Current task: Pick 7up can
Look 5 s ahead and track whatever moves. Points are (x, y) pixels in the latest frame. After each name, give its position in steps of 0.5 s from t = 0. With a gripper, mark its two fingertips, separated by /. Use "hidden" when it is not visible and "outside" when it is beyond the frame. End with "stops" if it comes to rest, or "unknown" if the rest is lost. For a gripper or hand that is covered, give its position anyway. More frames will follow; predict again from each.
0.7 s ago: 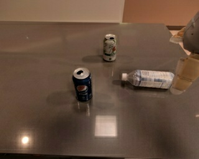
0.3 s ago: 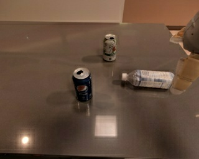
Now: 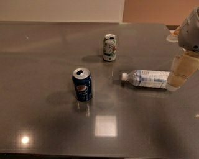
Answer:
white and green 7up can: (110, 48) (110, 48) (110, 48) (110, 48) (110, 48) (110, 48) (110, 48) (110, 48) (110, 47) (110, 45) (113, 40)
robot gripper: (171, 88)/(169, 39) (158, 80)/(161, 38) (146, 71)/(151, 38) (134, 63)/(141, 37) (123, 54)/(132, 37) (117, 53)/(124, 37) (111, 51)/(116, 37) (108, 51)/(112, 38) (106, 49)/(109, 42) (106, 47)/(109, 40) (109, 42)/(112, 35)

